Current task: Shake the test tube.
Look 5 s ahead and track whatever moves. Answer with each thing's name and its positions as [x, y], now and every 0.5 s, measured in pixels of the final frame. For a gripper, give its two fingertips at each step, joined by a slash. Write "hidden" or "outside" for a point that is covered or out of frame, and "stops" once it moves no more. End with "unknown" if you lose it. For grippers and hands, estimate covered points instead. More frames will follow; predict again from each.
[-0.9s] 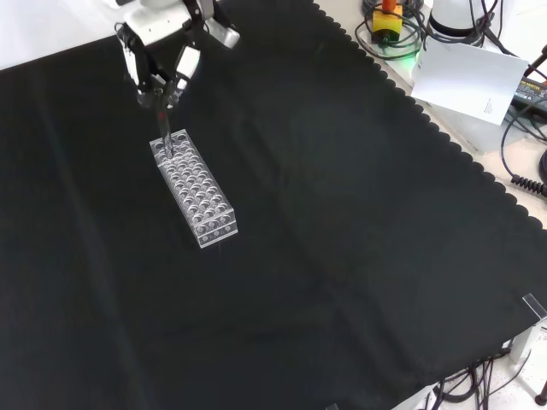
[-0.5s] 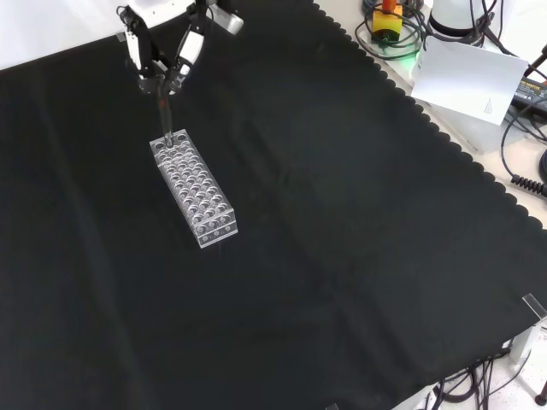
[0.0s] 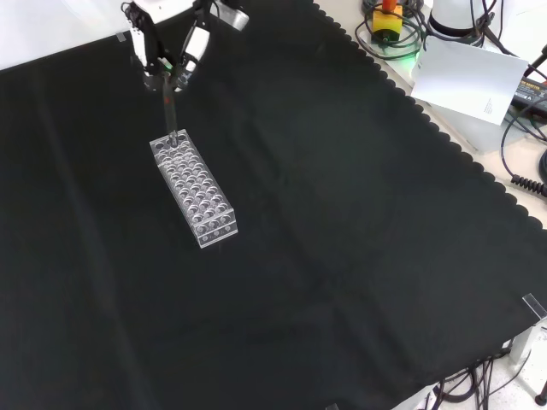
glass test tube: [170, 111] [187, 127] [190, 125] [179, 95] [169, 63] [171, 73] [177, 105] [180, 117] [170, 85] [160, 49] [161, 60]
robot gripper: [155, 88]/[175, 87] [171, 102]/[193, 102] [174, 101]/[196, 100] [162, 72]/[183, 73] [153, 41]/[173, 43] [155, 51]/[175, 53] [162, 84]/[183, 85] [164, 95]/[186, 96] [155, 64]/[174, 65] [145, 27]/[164, 29] [145, 39]/[164, 41]

